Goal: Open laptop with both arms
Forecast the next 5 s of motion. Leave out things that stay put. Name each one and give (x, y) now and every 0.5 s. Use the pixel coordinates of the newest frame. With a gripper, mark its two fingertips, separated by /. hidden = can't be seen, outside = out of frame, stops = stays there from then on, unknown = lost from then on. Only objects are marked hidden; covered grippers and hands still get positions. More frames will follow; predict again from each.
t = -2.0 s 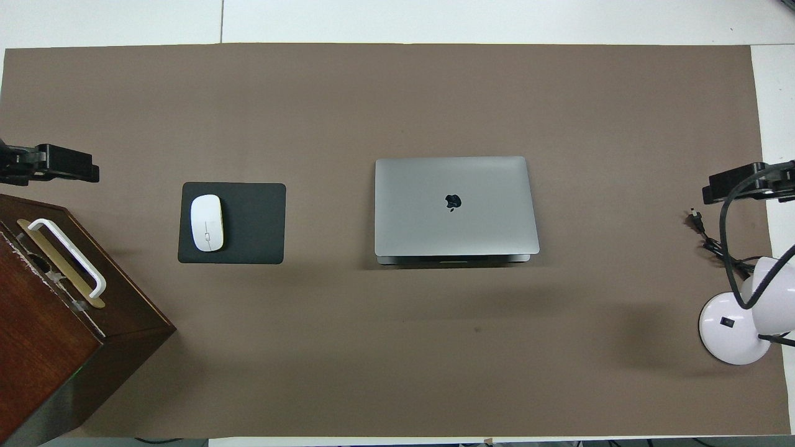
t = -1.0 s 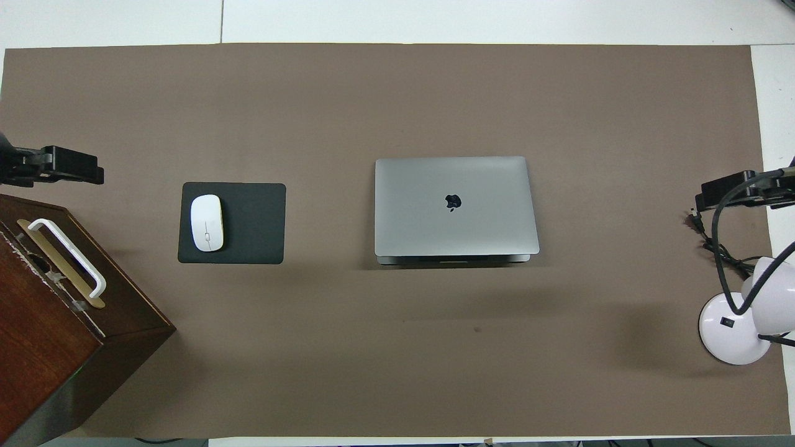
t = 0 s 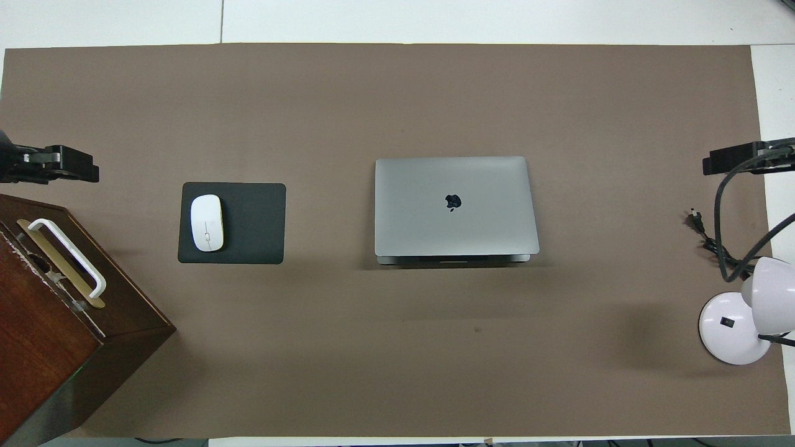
robot's left gripper: (91, 173)/(41, 176) (77, 170)/(77, 170) (171, 193)/(171, 193) (236, 235)/(236, 235) (285, 251)/(285, 251) (321, 250)/(321, 249) (339, 252)/(338, 251) (354, 254)/(354, 254) (371, 251)/(371, 251) (379, 246)/(379, 246) (382, 244)/(382, 244)
robot's right gripper: (779, 161)/(710, 164) (774, 123)/(708, 128) (743, 105)/(700, 111) (694, 109)/(650, 113) (621, 123)/(588, 114) (568, 156)/(548, 134) (534, 199)/(518, 176) (541, 210)/(524, 187) (550, 227)/(531, 205) (531, 261)/(514, 237) (521, 270)/(503, 245)

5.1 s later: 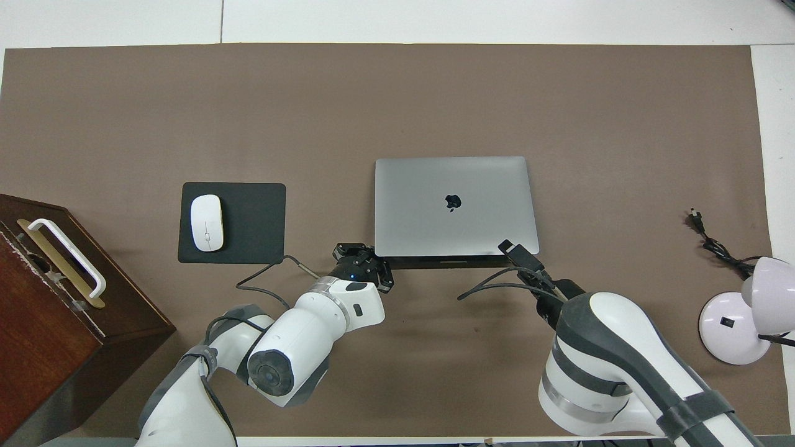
silver laptop: (456, 210) (456, 210) (456, 210) (456, 210) (456, 209) (456, 200) stops
robot's right gripper: (520, 270)/(503, 245) (517, 255)/(501, 228) (520, 235)/(505, 207) (509, 210)/(494, 181) (507, 167)/(493, 136) (509, 148)/(494, 118) (511, 139)/(495, 109) (511, 136)/(495, 106) (501, 141)/(483, 111) (447, 142)/(420, 116) (534, 32)/(493, 19)

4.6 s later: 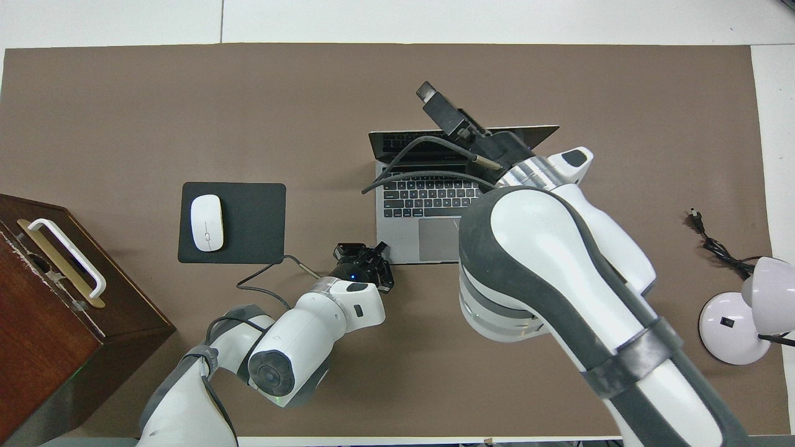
robot's left gripper: (382, 244)/(382, 244) (373, 236)/(373, 236) (354, 220)/(354, 220) (317, 193)/(317, 193) (245, 174)/(245, 174) (145, 189)/(144, 189) (96, 189)/(59, 190) (93, 190)/(26, 196) stops
robot's right gripper: (457, 115)/(426, 90) (557, 31)/(516, 25) (639, 85)/(593, 92) (718, 133)/(659, 143) outside/(734, 208) outside/(731, 215) outside/(723, 213) (786, 212)/(713, 212) (785, 205)/(713, 206) (780, 204)/(709, 205) (778, 188)/(708, 192)

